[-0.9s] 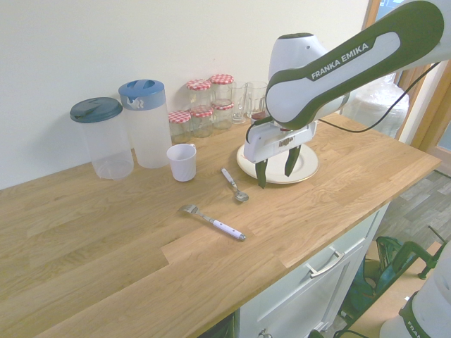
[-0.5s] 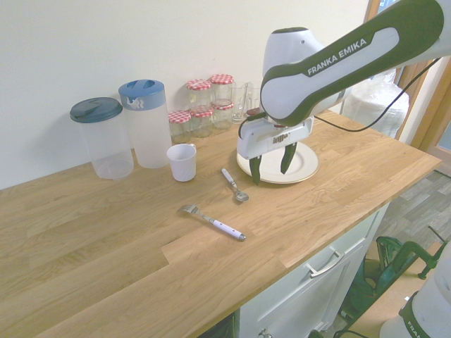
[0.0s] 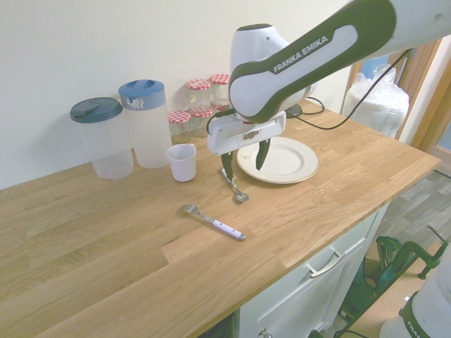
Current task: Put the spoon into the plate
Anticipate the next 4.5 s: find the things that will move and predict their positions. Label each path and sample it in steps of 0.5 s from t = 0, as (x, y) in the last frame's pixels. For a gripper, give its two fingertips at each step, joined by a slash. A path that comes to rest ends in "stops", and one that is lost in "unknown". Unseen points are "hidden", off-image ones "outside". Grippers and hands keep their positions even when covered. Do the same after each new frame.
spoon with white handle: (235, 186) (235, 186) (234, 186) (234, 186) (232, 187) (229, 186) (253, 167) (298, 155) (299, 161) (291, 161)
robot gripper: (230, 182)/(258, 170) (211, 185)/(237, 174) (211, 185)/(233, 176) (213, 185)/(230, 178) (216, 184)/(226, 180) (218, 180)/(223, 177) (242, 161)/(248, 159) (287, 150)/(293, 148) (289, 155)/(295, 154) (287, 156)/(297, 154)

